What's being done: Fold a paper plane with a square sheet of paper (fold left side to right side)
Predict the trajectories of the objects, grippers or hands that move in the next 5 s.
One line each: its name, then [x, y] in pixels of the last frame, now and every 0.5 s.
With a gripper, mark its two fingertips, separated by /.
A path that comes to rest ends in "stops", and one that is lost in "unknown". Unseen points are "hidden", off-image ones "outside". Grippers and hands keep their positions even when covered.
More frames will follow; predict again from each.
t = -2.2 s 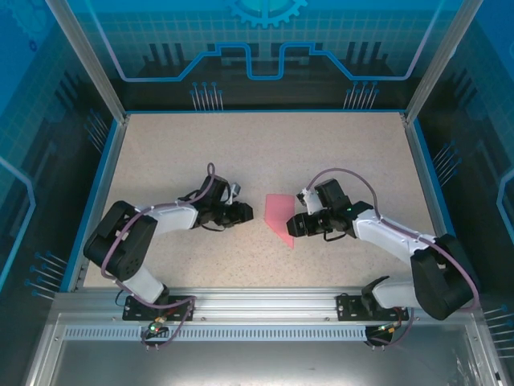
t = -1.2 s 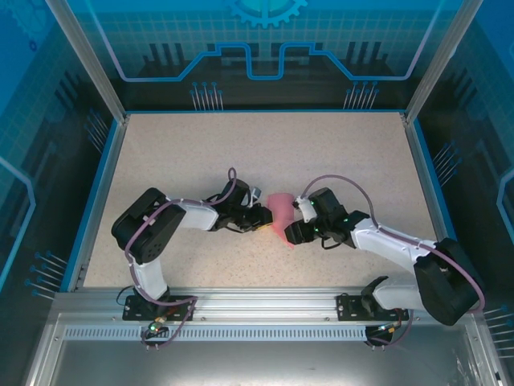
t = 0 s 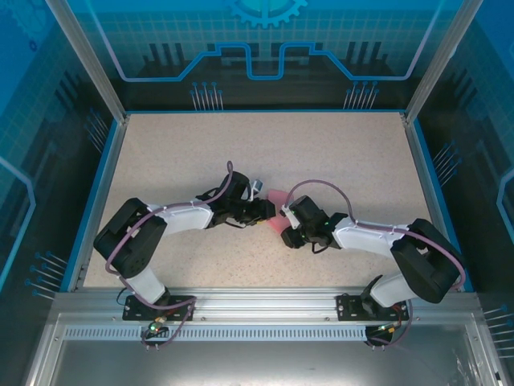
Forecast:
robot's left gripper: [270, 217]/[276, 215] [264, 219]/[273, 215] [273, 217]/[278, 215] [274, 215]/[279, 213] [270, 211]/[278, 207] [258, 216]/[265, 213] [268, 224]/[274, 221] [274, 219]/[281, 215] stops
robot's right gripper: [286, 236]/[292, 232] [285, 234]/[296, 227] [284, 241]/[296, 233] [286, 239]/[293, 234] [289, 238]/[290, 237] [292, 238]/[292, 238] [293, 239]/[293, 239] [291, 239]/[292, 239] [289, 234]/[296, 233] [285, 224]/[290, 225] [286, 224]/[287, 224]

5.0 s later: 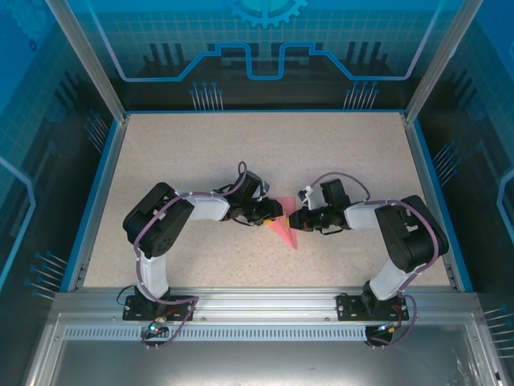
robot's left gripper: [274, 219]/[282, 216] [274, 219]/[282, 216] [274, 219]/[282, 216] [274, 220]/[283, 216] [288, 210]/[292, 208] [288, 216]/[292, 215] stops
robot's right gripper: [286, 224]/[287, 224] [292, 224]/[292, 224] [295, 225]/[295, 225] [295, 226]/[295, 226] [295, 226]/[295, 226] [295, 226]/[296, 226] [295, 225]/[297, 225] [292, 231]/[295, 231] [289, 240]/[293, 241] [289, 243]/[293, 244] [290, 245]/[294, 245]

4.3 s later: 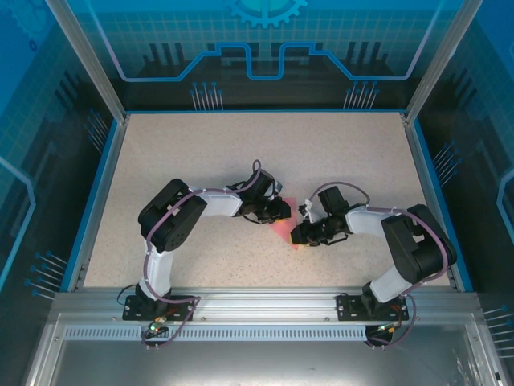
robot's left gripper: [286, 219]/[290, 218] [286, 219]/[289, 218] [286, 219]/[289, 218] [286, 219]/[289, 218] [286, 219]/[289, 218] [283, 218]/[289, 217] [293, 226]/[297, 225] [293, 228]/[296, 227] [288, 223]/[291, 222] [282, 209]/[286, 208] [274, 194]/[278, 192]
robot's right gripper: [290, 242]/[293, 243] [290, 244]/[294, 245] [291, 246]/[295, 246] [297, 252]/[298, 253] [291, 241]/[291, 241] stops

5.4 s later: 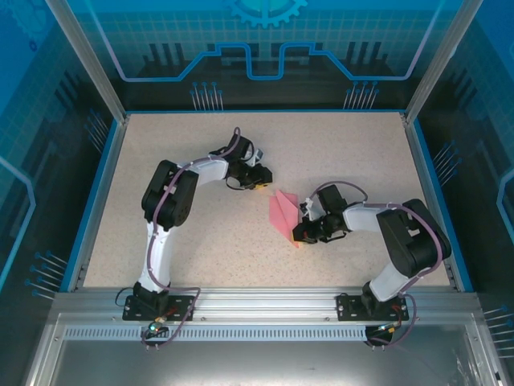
pink folded paper: [284, 216] [285, 216] [285, 217] [287, 216] [281, 189] [285, 183] [286, 181] [288, 184] [287, 192] [283, 202] [279, 213]
robot's left gripper: [265, 185]/[271, 183] [260, 199]/[268, 195] [279, 211]/[287, 208] [288, 210]/[290, 209] [281, 180]/[281, 179] [283, 171]/[283, 170] [287, 170]/[287, 170] [283, 176]/[288, 173] [244, 178]/[257, 177] [223, 186]/[239, 186] [220, 186]/[237, 186]
robot's right gripper: [292, 240]/[292, 240] [295, 220]/[307, 220] [304, 216]/[320, 214] [305, 216]/[323, 216] [307, 203]/[315, 211] [289, 197]/[292, 203] [283, 192]/[284, 196] [285, 196]/[285, 197] [287, 203]/[287, 203] [294, 208]/[294, 208] [295, 217]/[295, 217]

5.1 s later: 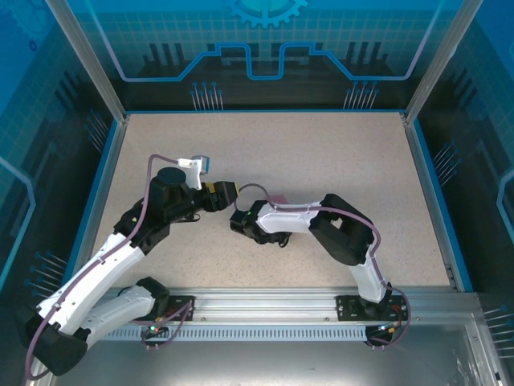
pink folded paper: [278, 216] [282, 221] [283, 220] [284, 220] [286, 219] [286, 221] stops
robot's left gripper: [220, 186]/[237, 186] [223, 198]/[240, 196] [251, 214]/[266, 210] [269, 211]/[282, 207] [277, 209]/[278, 209] [275, 212]/[275, 212] [276, 213]/[276, 213] [275, 215]/[275, 215] [274, 218]/[285, 225] [291, 235]/[305, 246] [283, 236]/[295, 243]
robot's right gripper: [294, 221]/[295, 220] [277, 243]/[290, 224] [291, 219]/[312, 210] [294, 219]/[313, 214] [291, 215]/[308, 213] [293, 204]/[303, 205] [290, 206]/[294, 207] [294, 211]/[294, 211] stops

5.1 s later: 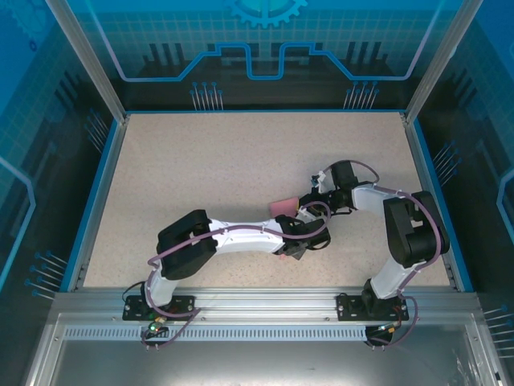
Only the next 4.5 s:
pink folded paper: [286, 224] [285, 224] [288, 224] [292, 222] [291, 220] [293, 214] stops
robot's left gripper: [284, 236]/[293, 242] [285, 239]/[289, 241] [288, 240]/[289, 240] [293, 236]/[293, 236] [292, 234]/[292, 234] [290, 228]/[290, 228] [288, 229]/[288, 229] [288, 228]/[288, 228] [287, 228]/[288, 228] [281, 224]/[285, 221]
robot's right gripper: [296, 209]/[296, 209] [296, 210]/[296, 210] [303, 189]/[315, 195] [315, 202]/[332, 209] [306, 214]/[321, 219] [299, 217]/[312, 221] [295, 217]/[307, 221] [291, 212]/[302, 216] stops

